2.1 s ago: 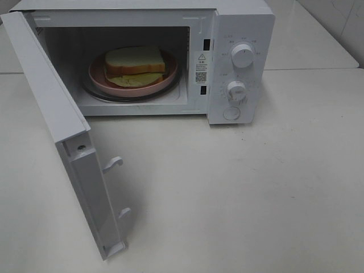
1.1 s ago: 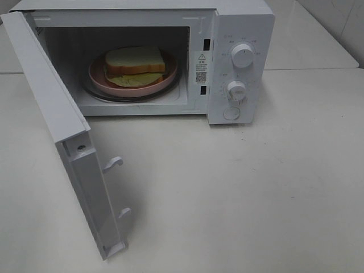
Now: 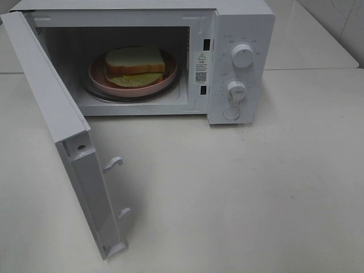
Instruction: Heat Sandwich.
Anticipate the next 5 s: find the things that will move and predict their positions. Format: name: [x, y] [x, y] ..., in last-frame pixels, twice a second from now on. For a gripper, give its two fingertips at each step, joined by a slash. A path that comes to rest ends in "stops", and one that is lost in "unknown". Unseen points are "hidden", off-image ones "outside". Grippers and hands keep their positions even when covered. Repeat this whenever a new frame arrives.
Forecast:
microwave door: [61, 131] [61, 131] [61, 131] [61, 131] [69, 127] [86, 118] [106, 93] [119, 74] [119, 73] stops
left gripper: outside outside outside outside outside [45, 80]/[48, 85] [87, 67]/[90, 71] [121, 55]/[126, 58] [145, 47]/[149, 50] [163, 45]/[168, 47] [174, 45]/[179, 48]

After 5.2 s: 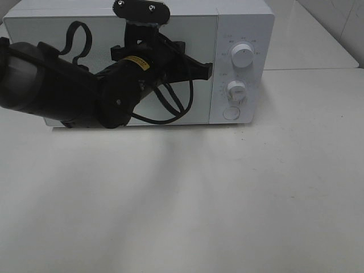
left gripper: [178, 46]/[183, 48] [156, 56]/[162, 58] [146, 93]/[157, 100] [160, 125]/[167, 131] [99, 126]/[104, 133] outside outside outside outside outside outside

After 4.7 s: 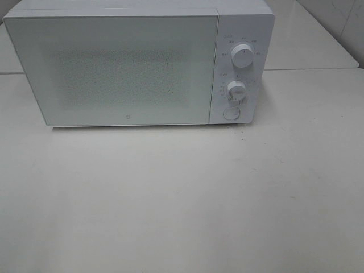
right gripper: outside outside outside outside outside outside outside outside [280, 90]/[310, 94] [270, 100]/[301, 102] [257, 111]/[290, 113]

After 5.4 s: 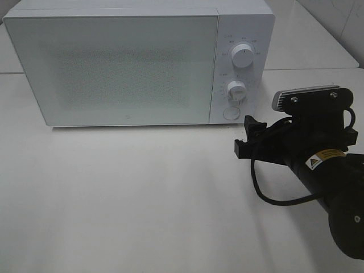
right gripper: [247, 121]/[282, 122] [234, 111]/[267, 112] [225, 100]/[257, 101] [221, 86]/[252, 87] [221, 92]/[251, 92] [226, 90]/[246, 90] [226, 90]/[246, 90] [227, 87]/[245, 93] [230, 84]/[243, 97] [234, 82]/[240, 99] [236, 82]/[238, 100]

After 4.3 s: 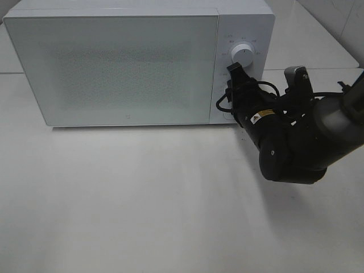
right gripper: [233, 82]/[241, 99] [235, 82]/[239, 99] [237, 81]/[236, 100] [238, 81]/[235, 100] [238, 79]/[235, 105] [238, 84]/[239, 115] [236, 95]/[247, 127] [235, 105]/[254, 140] [215, 135]/[225, 136] [235, 153]/[235, 137] [289, 155]/[288, 150]

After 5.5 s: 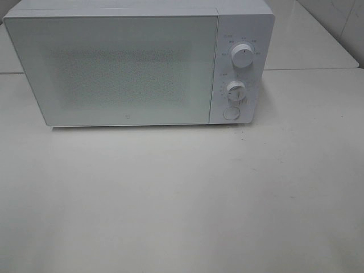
right gripper: outside outside outside outside outside outside outside outside outside [294, 104]/[313, 102] [259, 124]/[288, 125]

